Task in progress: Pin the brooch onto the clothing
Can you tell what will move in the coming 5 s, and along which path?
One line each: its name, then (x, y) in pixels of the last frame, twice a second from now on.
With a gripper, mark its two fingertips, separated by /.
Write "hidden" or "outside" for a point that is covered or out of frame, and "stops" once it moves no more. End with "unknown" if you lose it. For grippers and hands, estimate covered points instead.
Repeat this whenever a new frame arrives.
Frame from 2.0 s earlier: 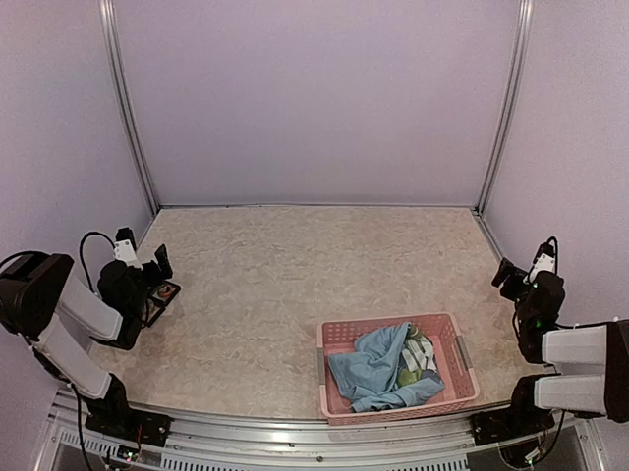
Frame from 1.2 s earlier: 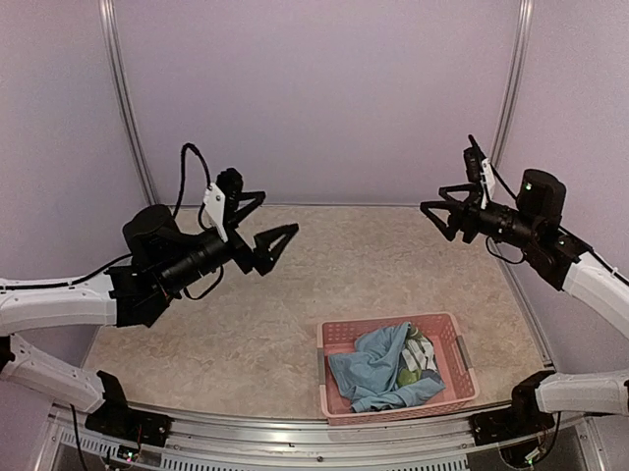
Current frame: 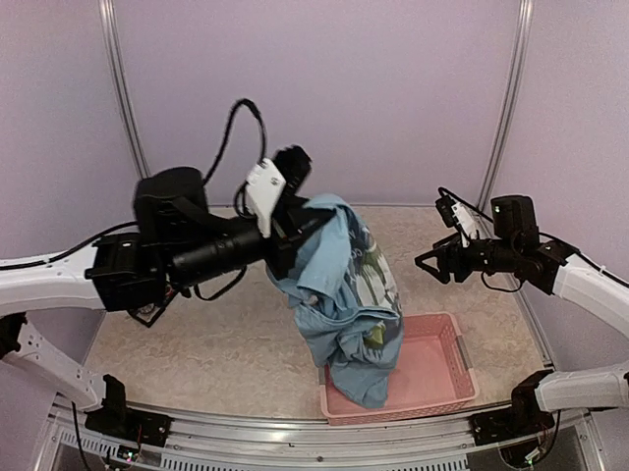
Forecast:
blue printed T-shirt: (346, 297) (202, 236) (240, 274) (231, 272) (224, 280) (227, 282) (237, 290) (241, 290) (241, 290) (241, 290) (267, 283)
pink plastic basket: (395, 368) (395, 368) (369, 361) (418, 280) (451, 236) (456, 230) (457, 230) (460, 230) (475, 223) stops
robot's left gripper: (331, 209)/(333, 212) (187, 135)/(190, 135) (213, 160)/(216, 160) (200, 163)/(203, 164) (200, 174)/(203, 174) (206, 177)/(209, 178) (230, 186)/(232, 188) (231, 189)/(234, 190) (231, 190)/(234, 191) (233, 191)/(235, 192) (267, 177)/(270, 178)
robot's right gripper: (416, 261)/(433, 248) (376, 323)/(382, 298) (377, 317)/(377, 315) (455, 245)/(456, 245) (481, 224)/(482, 224) (479, 218)/(494, 213) (418, 203)/(440, 195) (430, 235)/(437, 232) (452, 228)/(457, 226) (447, 222)/(458, 220) (425, 178)/(444, 172)

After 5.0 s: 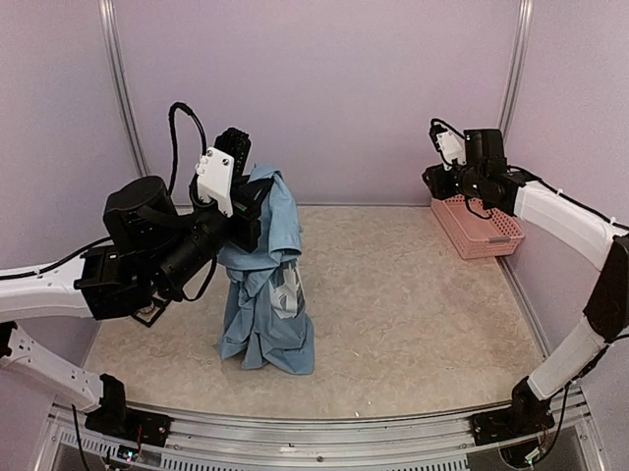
blue printed T-shirt: (267, 283) (286, 306) (282, 306) (282, 306) (282, 306) (294, 306) (332, 304) (337, 304) (351, 258) (346, 182) (348, 243)
robot's left gripper: (267, 177)/(270, 178) (239, 209)/(276, 216) (193, 214)/(231, 213) (186, 218)/(223, 215) (189, 219)/(226, 216) (199, 221)/(234, 220) (285, 238)/(314, 252) (322, 267)/(333, 276) (293, 213)/(293, 213) (208, 96)/(208, 97) (199, 109)/(200, 109)
robot's right gripper: (425, 178)/(444, 172) (370, 270)/(382, 259) (283, 354)/(290, 341) (267, 349)/(277, 338) (281, 349)/(294, 336) (344, 293)/(344, 293) (410, 275)/(411, 275) (414, 276)/(414, 276) (416, 203)/(417, 203) (485, 97)/(486, 97) (461, 118)/(461, 118)

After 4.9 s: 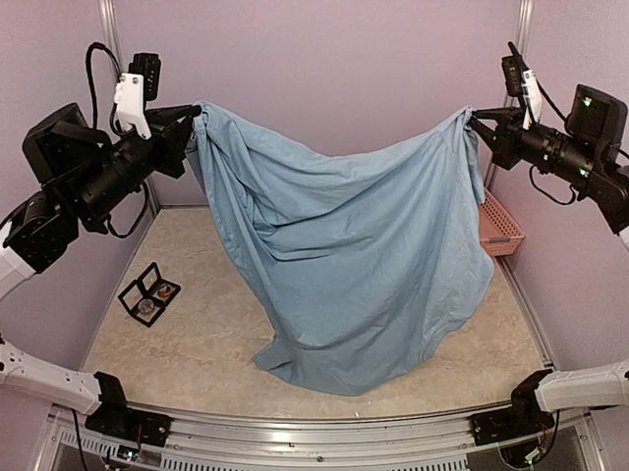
blue printed T-shirt: (352, 250) (319, 195) (315, 223) (306, 297) (306, 302) (308, 302) stops
robot's left gripper: (198, 108)/(198, 109) (231, 82)/(231, 83) (248, 170)/(251, 171) (242, 228)/(271, 236) (232, 218)/(266, 229) (261, 251)/(277, 258) (242, 279)/(266, 289) (241, 279)/(259, 287) (216, 260)/(239, 264) (212, 253)/(239, 255) (252, 277)/(272, 285)
robot's right gripper: (468, 116)/(468, 116) (428, 94)/(428, 93) (375, 237)/(375, 237) (281, 389)/(280, 379) (295, 339)/(304, 308) (359, 324)/(379, 313) (382, 308)/(383, 307) (401, 260)/(405, 259) (328, 369)/(338, 350) (313, 400)/(324, 378) (310, 398)/(323, 375)

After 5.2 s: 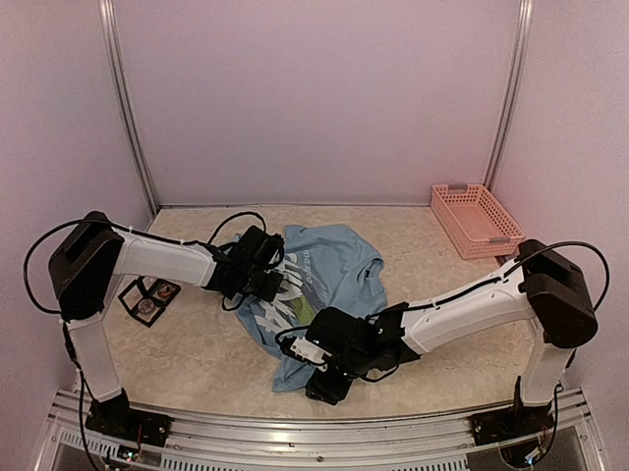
blue printed T-shirt: (312, 299) (312, 299) (316, 272) (318, 238) (317, 255) (328, 238) (343, 205) (316, 279) (315, 306) (320, 311) (320, 311)
robot's left gripper: (257, 277)/(276, 286) (266, 282)/(267, 282) (247, 223)/(248, 223) (193, 150)/(194, 150) (192, 139)/(192, 139) (230, 76)/(231, 76) (233, 194)/(234, 194) (219, 312)/(220, 312) (215, 339)/(219, 338) (198, 342)/(214, 336) (229, 323)/(236, 322)
robot's right gripper: (308, 396)/(321, 374) (318, 374)/(318, 374) (401, 271)/(401, 270) (495, 130)/(495, 130) (468, 114)/(468, 114) (453, 27)/(454, 27) (460, 168)/(461, 168) (408, 342)/(409, 341) (419, 396)/(419, 396) (416, 384)/(436, 374) (405, 295)/(405, 295)

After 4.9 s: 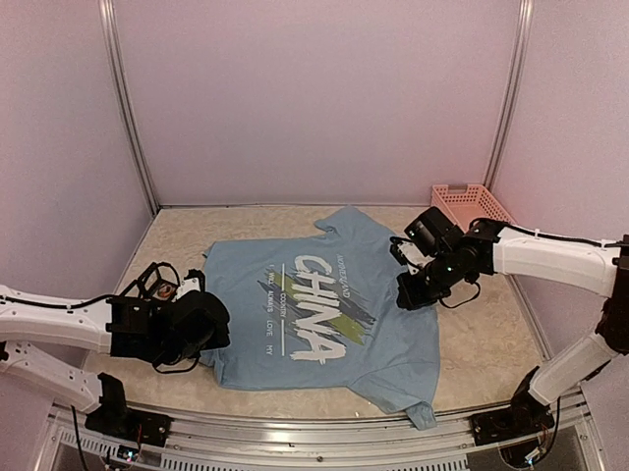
blue printed T-shirt: (320, 311) (320, 311) (334, 312) (341, 315) (340, 319) stops
robot's left gripper: (217, 323)/(226, 322) (233, 341)/(239, 340) (203, 365)/(211, 363) (222, 335)/(231, 333) (224, 354)/(231, 354) (184, 298)/(205, 289) (156, 290)/(181, 281) (159, 287)/(185, 277) (159, 287)/(182, 278) (161, 285)/(176, 280) (161, 289)/(182, 281)
robot's right gripper: (399, 303)/(402, 303) (418, 302)/(418, 302) (440, 293)/(441, 293) (413, 275)/(413, 275) (404, 319)/(404, 319) (402, 298)/(410, 296) (400, 291)/(410, 287) (400, 298)/(411, 294) (399, 299)/(410, 295) (398, 304)/(409, 300) (398, 306)/(409, 301)

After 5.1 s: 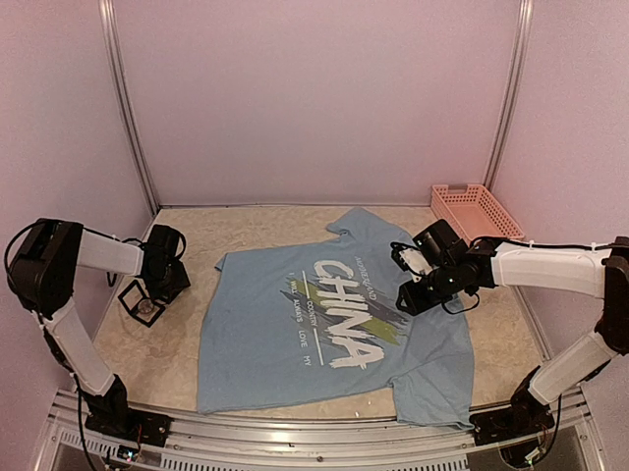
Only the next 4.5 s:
round orange brooch: (166, 292) (166, 292) (166, 291) (165, 289) (166, 286) (201, 247) (283, 227) (338, 232) (358, 232) (392, 219)
robot's left gripper: (162, 289)/(182, 281) (166, 286)/(179, 282) (170, 283)/(176, 280) (167, 276)/(168, 276) (165, 273)/(165, 273) (192, 244)/(193, 244) (290, 190)/(290, 190) (345, 202)/(345, 202) (352, 210)/(353, 210) (272, 211)/(288, 255)
robot's right gripper: (397, 306)/(408, 302) (397, 307)/(407, 302) (397, 309)/(408, 304) (398, 305)/(408, 300) (398, 300)/(409, 295) (398, 284)/(408, 279) (392, 225)/(394, 215) (361, 260)/(352, 240) (352, 239)/(352, 238) (398, 227)/(398, 226)

